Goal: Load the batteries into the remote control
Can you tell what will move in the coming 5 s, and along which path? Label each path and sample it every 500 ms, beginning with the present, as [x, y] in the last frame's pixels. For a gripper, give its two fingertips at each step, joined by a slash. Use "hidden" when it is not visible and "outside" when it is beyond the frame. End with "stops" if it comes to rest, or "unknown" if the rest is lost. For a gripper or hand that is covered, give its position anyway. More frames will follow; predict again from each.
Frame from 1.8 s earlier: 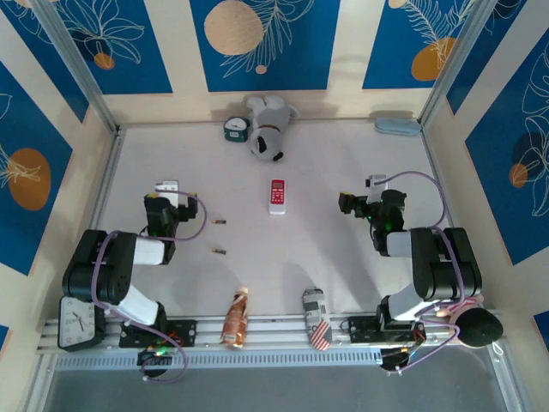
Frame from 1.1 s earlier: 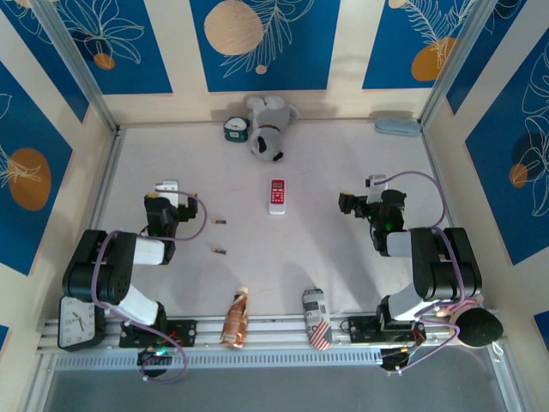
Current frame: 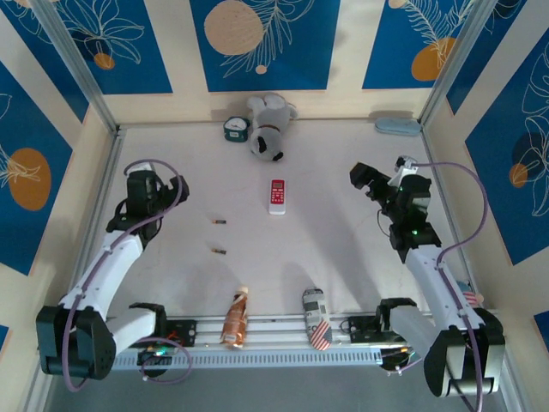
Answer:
red and white remote control: [277, 197] [277, 197] [277, 197] [277, 197] [277, 197] [277, 197] [274, 200] [272, 182] [273, 176] [275, 171] [275, 168]
robot's left gripper: [150, 195]/[178, 183] [194, 201]/[224, 195] [243, 191]/[269, 191] [262, 193]/[286, 197] [268, 196]/[288, 200] [269, 198]/[287, 201] [268, 204]/[281, 205] [266, 188]/[279, 186] [278, 178]/[285, 176] [275, 176]/[279, 174] [275, 176]/[279, 173]
robot's right gripper: [357, 165]/[380, 176] [318, 188]/[341, 193] [328, 185]/[352, 190] [330, 187]/[355, 193] [330, 189]/[355, 196] [331, 190]/[355, 197] [333, 190]/[357, 199] [312, 198]/[331, 200] [289, 207]/[296, 203] [278, 195]/[281, 197] [274, 190]/[274, 193]

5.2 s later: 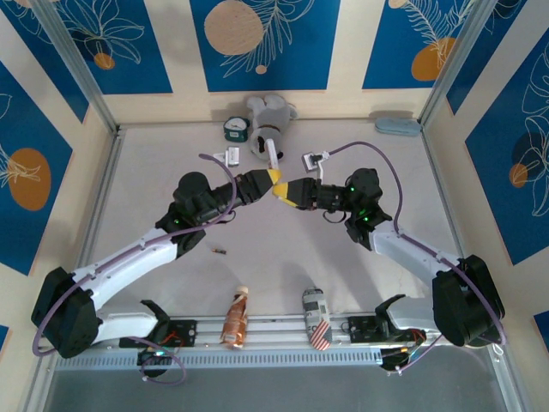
red and white remote control: [274, 167] [278, 173] [269, 200] [257, 225] stops
robot's left gripper: [274, 175]/[278, 173] [247, 177]/[259, 169] [207, 200]/[229, 190] [194, 214]/[218, 205] [193, 220]/[218, 212] [196, 223]/[220, 215] [212, 223]/[237, 215] [234, 222]/[245, 220] [237, 221]/[250, 221] stops
robot's right gripper: [274, 190]/[274, 192] [276, 195]/[280, 196] [268, 223]/[281, 218] [264, 241]/[275, 229] [266, 241]/[276, 228] [267, 240]/[282, 223] [272, 229]/[292, 222] [277, 217]/[292, 219] [275, 223]/[289, 226] [275, 225]/[288, 228] [273, 224]/[283, 226]

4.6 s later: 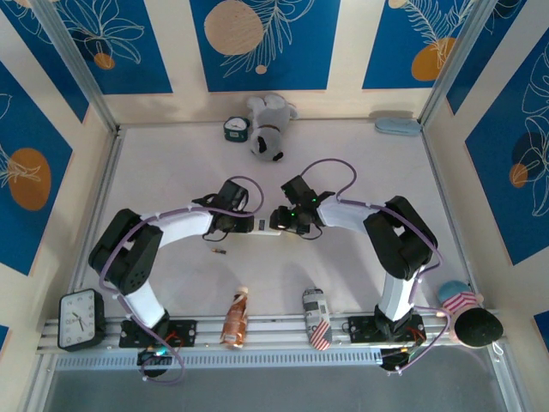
white battery cover: [275, 227] [276, 227] [276, 227] [285, 227] [285, 227] [287, 227] stops
robot's left gripper: [237, 223]/[249, 224] [237, 224]/[250, 224] [237, 224]/[250, 224] [237, 224]/[250, 224] [237, 224]/[250, 224] [237, 224]/[250, 224] [237, 223]/[250, 224] [237, 224]/[250, 224] [233, 218]/[256, 219] [220, 226]/[248, 222] [209, 233]/[238, 228]
robot's right gripper: [274, 225]/[287, 227] [274, 224]/[282, 225] [276, 224]/[282, 225] [290, 226]/[298, 228] [282, 225]/[297, 228] [278, 227]/[292, 229] [281, 227]/[293, 228] [294, 228]/[306, 230] [290, 222]/[303, 224] [271, 208]/[285, 208] [262, 211]/[276, 211]

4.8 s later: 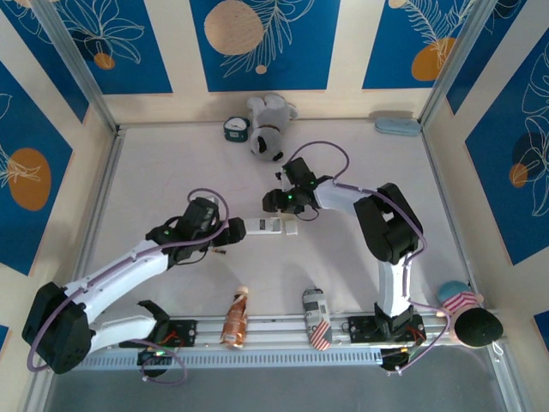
robot's left gripper: [212, 234]/[240, 228] [207, 235]/[236, 229] [206, 235]/[235, 230] [204, 238]/[233, 233] [202, 248]/[222, 242] [205, 257]/[214, 248] [213, 254]/[220, 244] [217, 254]/[223, 245] [217, 256]/[223, 249] [219, 250]/[219, 249] [219, 228]/[219, 228]
robot's right gripper: [265, 207]/[279, 208] [262, 224]/[276, 224] [261, 232]/[275, 231] [262, 228]/[277, 227] [274, 215]/[298, 214] [282, 209]/[308, 208] stops

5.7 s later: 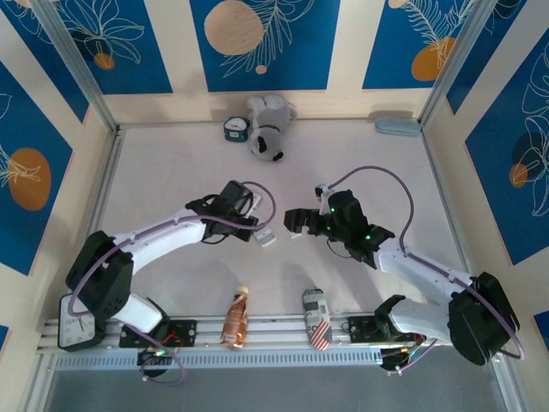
robot's left gripper: [250, 226]/[251, 227] [267, 237]/[268, 238] [268, 233]/[269, 235] [267, 233]/[268, 234] [256, 220]/[258, 221] [246, 219]/[248, 220] [245, 219]/[248, 221] [246, 221]/[250, 223] [246, 221]/[250, 223] [249, 223]/[252, 225] [252, 224]/[256, 226]
robot's right gripper: [287, 215]/[311, 214] [302, 229]/[326, 228] [299, 236]/[320, 234] [294, 241]/[305, 242] [265, 240]/[275, 242] [262, 235]/[271, 237] [270, 224]/[281, 226] [265, 236]/[275, 238] [266, 227]/[275, 230] [269, 225]/[276, 227] [270, 226]/[277, 228]

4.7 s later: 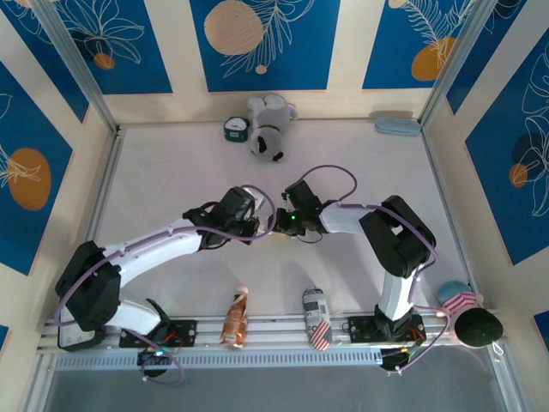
robot's left gripper: [250, 223]/[254, 225] [255, 225]/[259, 226] [260, 221]/[264, 222] [264, 222]/[268, 223] [268, 218]/[272, 220] [267, 221]/[271, 223] [263, 214]/[274, 218] [242, 214]/[270, 217] [227, 235]/[255, 234] stops
robot's right gripper: [270, 226]/[277, 228] [271, 226]/[277, 227] [271, 225]/[277, 227] [275, 223]/[280, 225] [284, 220]/[290, 223] [283, 221]/[288, 224] [282, 221]/[288, 224] [282, 219]/[288, 222] [277, 219]/[284, 221] [273, 227]/[279, 230] [272, 226]/[278, 228]

